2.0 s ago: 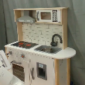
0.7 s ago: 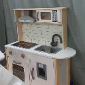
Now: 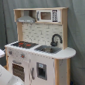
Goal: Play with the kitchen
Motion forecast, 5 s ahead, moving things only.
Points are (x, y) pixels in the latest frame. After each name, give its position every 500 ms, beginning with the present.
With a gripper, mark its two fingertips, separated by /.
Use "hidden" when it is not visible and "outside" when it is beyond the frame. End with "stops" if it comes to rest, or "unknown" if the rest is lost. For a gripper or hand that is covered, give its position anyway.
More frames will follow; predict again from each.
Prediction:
gripper: outside/(5, 48) outside/(5, 48) outside/(5, 48) (0, 46)/(5, 47) (2, 48)/(7, 47) (4, 50)/(9, 50) (5, 51)/(10, 50) (7, 52)/(12, 52) (7, 52)/(13, 52) (10, 52)/(10, 52) (11, 52)/(11, 52)

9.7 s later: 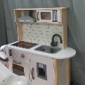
gripper: (11, 52)/(11, 52) (8, 48)/(9, 55) (5, 48)/(6, 54) (5, 47)/(7, 54) outside/(3, 52) outside/(1, 50) outside/(1, 46) outside outside outside outside/(3, 35)

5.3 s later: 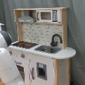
gripper: (4, 25)/(6, 33) (9, 23)/(10, 31) (11, 21)/(11, 29) (14, 21)/(12, 29) (17, 21)/(14, 29) (21, 23)/(17, 30) (26, 24)/(20, 30) (30, 26)/(24, 32) (34, 30)/(27, 34) (36, 35)/(29, 38) (38, 39)/(31, 42)

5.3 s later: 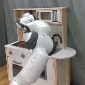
small metal pot: hidden hidden hidden hidden hidden hidden hidden hidden (36, 39) (29, 39) (24, 39)
gripper: (41, 41)/(33, 44) (44, 44)/(36, 46) (45, 44)/(38, 47) (46, 46)/(38, 48) (45, 47)/(38, 49) (44, 50)/(40, 52) (41, 49)/(41, 49) (39, 45)/(39, 45) (33, 41)/(33, 41) (25, 40)/(25, 40) (20, 40)/(20, 40)

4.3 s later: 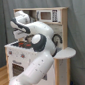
small metal pot: (31, 39) (26, 39) (23, 39) (21, 39) (19, 40) (20, 40) (20, 40) (21, 41) (21, 42) (21, 42) hidden
gripper: (27, 40)/(27, 40) (21, 40)/(21, 40) (17, 40)/(17, 40) (15, 39)/(15, 39) (14, 40)/(14, 40) (15, 40)/(15, 40) (16, 40)/(16, 40) (16, 42)/(16, 42) (19, 41)/(14, 44) (17, 37)/(11, 40) (15, 34)/(9, 37)

